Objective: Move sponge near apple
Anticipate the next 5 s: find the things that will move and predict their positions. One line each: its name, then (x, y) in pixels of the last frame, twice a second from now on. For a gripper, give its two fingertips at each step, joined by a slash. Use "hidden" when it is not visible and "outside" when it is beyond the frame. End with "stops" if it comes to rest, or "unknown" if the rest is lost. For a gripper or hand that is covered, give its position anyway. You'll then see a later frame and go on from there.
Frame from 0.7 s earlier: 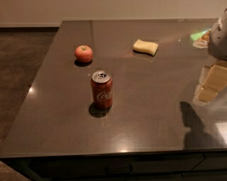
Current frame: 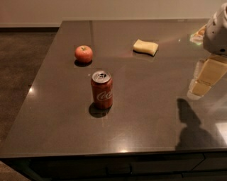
yellow sponge: (145, 47) (145, 47) (145, 47) (145, 47) (145, 47) (145, 47) (145, 47) (145, 47) (144, 47) (139, 48) (128, 51)
robot gripper: (193, 96)/(192, 40) (181, 81)/(185, 39) (169, 65)/(177, 38) (159, 54)/(171, 37) (152, 54)/(167, 37) (145, 53)/(162, 37) (141, 53)/(158, 37) (139, 54)/(154, 39) (142, 53)/(151, 42) (140, 53)/(145, 44) (130, 56)/(134, 47)

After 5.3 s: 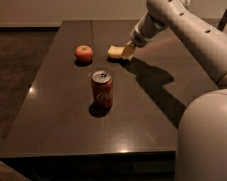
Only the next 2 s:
yellow sponge: (120, 53) (115, 56) (109, 60) (105, 62) (105, 61)
robot gripper: (123, 57)/(126, 48) (118, 61)/(121, 52) (113, 64)/(115, 55) (109, 67)/(111, 57) (109, 67)/(111, 56)

